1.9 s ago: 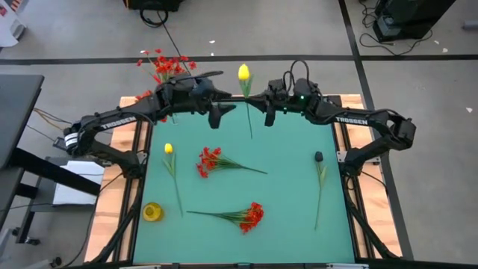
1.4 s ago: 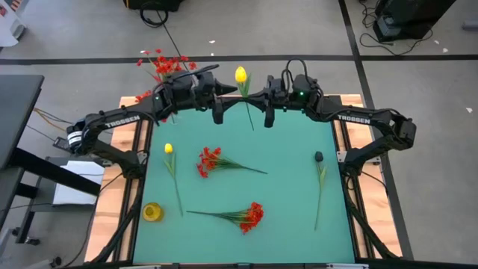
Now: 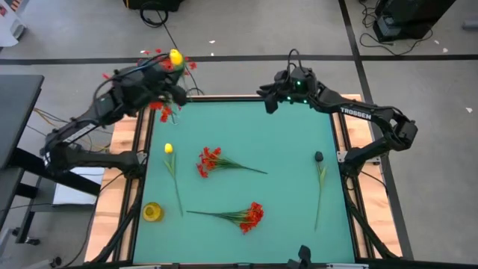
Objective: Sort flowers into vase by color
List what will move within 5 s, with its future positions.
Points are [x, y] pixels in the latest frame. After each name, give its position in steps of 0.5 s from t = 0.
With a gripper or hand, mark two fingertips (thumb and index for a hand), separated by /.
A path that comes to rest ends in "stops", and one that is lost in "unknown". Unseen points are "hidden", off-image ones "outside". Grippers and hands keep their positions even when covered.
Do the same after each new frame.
yellow tulip: [180, 77] [171, 75] [167, 74] [166, 75] [167, 80] [168, 90] [170, 96] stops
yellow tulip: [173, 173] [173, 173] [173, 173] [173, 173] [173, 173] [173, 173] [173, 173] [173, 173] [173, 173] [180, 171] [186, 170]
robot's left gripper: [182, 69]/[182, 69] [169, 68]/[169, 68] [167, 67]/[167, 67] [163, 67]/[165, 67] [152, 71]/[165, 74] [146, 77]/[160, 81] [141, 89]/[154, 90] [167, 136]/[176, 138] [170, 163]/[179, 162] [168, 170]/[178, 168] [171, 170]/[173, 169]
robot's right gripper: [256, 92]/[259, 88] [258, 90]/[261, 86] [258, 90]/[261, 86] [257, 91]/[260, 86] [256, 93]/[259, 89] [257, 97]/[259, 93] [257, 96]/[261, 93] [265, 97]/[269, 95] [265, 99]/[268, 96] [266, 103]/[270, 101] [266, 103]/[268, 101]

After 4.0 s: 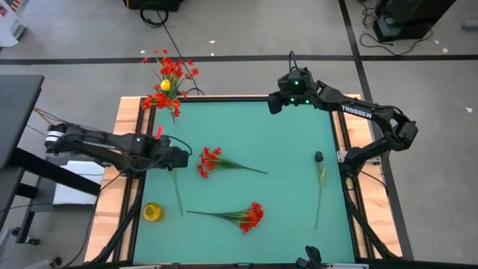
yellow tulip: [170, 96] [170, 96] [170, 96] [170, 96] [170, 96] [170, 96] [171, 96] [172, 97] [203, 124] [219, 137] [220, 137]
yellow tulip: [173, 173] [180, 171] [186, 170] [192, 169] [197, 124] [172, 60] [148, 36] [154, 53] [157, 61] [166, 66] [177, 83]
clear glass vase: [174, 113] [174, 113] [174, 113] [174, 113] [174, 113] [174, 113] [174, 113] [176, 112] [190, 117] [199, 117] [201, 117]
large red flower bouquet: [170, 87] [170, 87] [170, 87] [170, 87] [170, 87] [170, 87] [171, 86] [176, 92] [210, 129] [227, 147] [227, 146]
robot's left gripper: [170, 163]/[179, 162] [168, 170]/[178, 168] [171, 170]/[173, 169] [195, 167]/[196, 167] [207, 123]/[208, 124] [174, 56]/[175, 56] [144, 35]/[145, 35] [155, 50]/[155, 50] [156, 60]/[156, 60] [166, 63]/[166, 63] [180, 82]/[180, 83]
robot's right gripper: [265, 99]/[268, 96] [266, 103]/[270, 101] [266, 103]/[268, 101] [266, 101]/[267, 100] [265, 102]/[266, 102] [263, 105]/[263, 105] [265, 109]/[265, 109] [266, 109]/[266, 109] [266, 106]/[267, 106] [267, 100]/[267, 100] [268, 94]/[269, 94]

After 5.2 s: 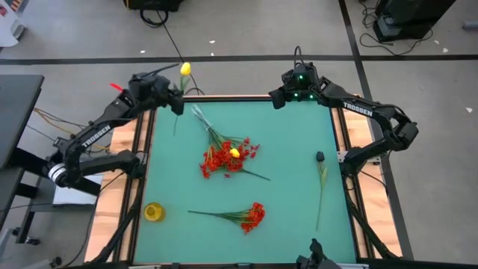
yellow tulip: [181, 93] [176, 119] [174, 150] [178, 164] stops
large red flower bouquet: [227, 146] [227, 146] [227, 146] [227, 146] [227, 146] [227, 146] [228, 146] [230, 146] [232, 146] [235, 145] [238, 143]
human hand: outside outside outside outside outside outside [197, 252]/[181, 250] [195, 254]/[179, 253] [193, 256]/[177, 255] [187, 260]/[172, 257] [181, 264]/[167, 258]
robot's left gripper: [182, 92]/[183, 92] [176, 116]/[177, 116] [175, 147]/[176, 147] [175, 151]/[181, 155] [195, 123]/[198, 132] [208, 119]/[202, 126] [211, 118]/[204, 124] [212, 124]/[206, 130] stops
robot's right gripper: [268, 94]/[269, 94] [268, 94]/[269, 94] [268, 94]/[268, 94] [268, 94]/[270, 93] [268, 95]/[270, 93] [267, 104]/[269, 103] [267, 109]/[269, 107] [268, 107]/[271, 105] stops

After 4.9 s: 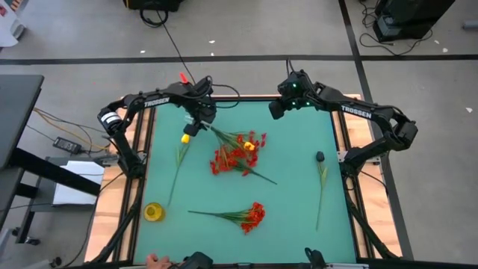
yellow tulip: [228, 135] [232, 132] [237, 128] [235, 119] [224, 100] [218, 81] [213, 62] [209, 43] [195, 56] [183, 74] [183, 80]
clear glass vase: [198, 121] [199, 121] [201, 121] [201, 120] [205, 118] [207, 108] [209, 96] [210, 85] [199, 94] [187, 106] [184, 110]
large red flower bouquet: [238, 143] [241, 139] [245, 135] [245, 126] [233, 103] [227, 81] [223, 59] [219, 37] [201, 49] [183, 66] [184, 71]
robot's left gripper: [211, 123]/[207, 129] [212, 123]/[209, 130] [213, 120]/[209, 127] [213, 118]/[209, 125] [212, 108]/[207, 115] [218, 94]/[214, 103] [208, 61]/[208, 67] [206, 58]/[204, 67] [203, 84]/[205, 91] [182, 93]/[188, 98] [179, 100]/[185, 104]
robot's right gripper: [269, 105]/[272, 104] [269, 105]/[272, 103] [263, 107]/[265, 105] [258, 104]/[259, 102] [256, 99]/[257, 97] [259, 91]/[260, 90] [260, 89]/[261, 89] [259, 91]/[260, 90] [256, 95]/[257, 94] stops

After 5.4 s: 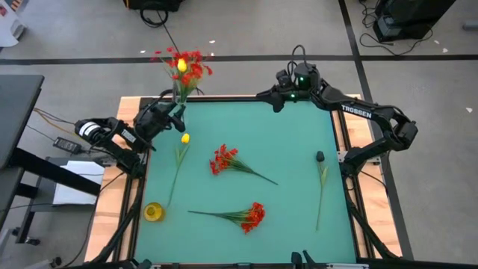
yellow tulip: [182, 84] [184, 86] [187, 89] [189, 94] [188, 96] [191, 97] [199, 89] [206, 84] [202, 97] [199, 110] [194, 117]
clear glass vase: [181, 114] [182, 116] [182, 118] [183, 122] [186, 121] [188, 125] [202, 122] [215, 119] [213, 129] [211, 138] [204, 144]
large red flower bouquet: [184, 75] [190, 80] [195, 84] [199, 89] [198, 88] [201, 89] [206, 80] [209, 73] [202, 85] [195, 97] [189, 105]
robot's left gripper: [179, 101]/[185, 105] [181, 106]/[187, 111] [184, 106]/[189, 112] [186, 109]/[190, 115] [186, 107]/[190, 114] [190, 111]/[193, 117] [208, 112]/[209, 119] [210, 99]/[213, 105] [234, 90]/[237, 98] [223, 111]/[228, 119] [200, 133]/[205, 140]
robot's right gripper: [256, 97]/[256, 96] [254, 102]/[254, 99] [251, 107]/[252, 104] [248, 113]/[249, 110] [247, 118]/[249, 113] [249, 122]/[251, 117] [250, 134]/[251, 128] [269, 120]/[270, 115] [272, 122]/[273, 117] [274, 133]/[275, 128] [275, 144]/[275, 138]

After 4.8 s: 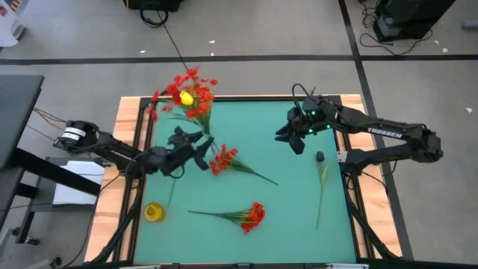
yellow tulip: [197, 117] [193, 116] [196, 114] [198, 115] [198, 119] [191, 118] [191, 119] [180, 109] [163, 99] [163, 103] [164, 107]
clear glass vase: [210, 144] [199, 143] [198, 140] [200, 140] [199, 143] [198, 145] [196, 143] [184, 133] [176, 121] [178, 123] [181, 126]
large red flower bouquet: [191, 105] [189, 103] [194, 99] [199, 100] [201, 106] [196, 108] [196, 106] [184, 94] [164, 83] [164, 85] [164, 88]
robot's left gripper: [208, 131]/[213, 137] [196, 131]/[202, 136] [197, 130]/[203, 135] [198, 128]/[205, 134] [199, 136]/[206, 143] [195, 134]/[206, 144] [193, 130]/[203, 137] [185, 121]/[192, 124] [170, 111]/[178, 111] [173, 112]/[185, 114] [174, 115]/[188, 118]
robot's right gripper: [275, 140]/[276, 135] [275, 146]/[275, 140] [279, 144]/[278, 139] [280, 143]/[279, 138] [280, 143]/[279, 137] [279, 143]/[279, 137] [279, 142]/[279, 137] [270, 144]/[270, 139] stops

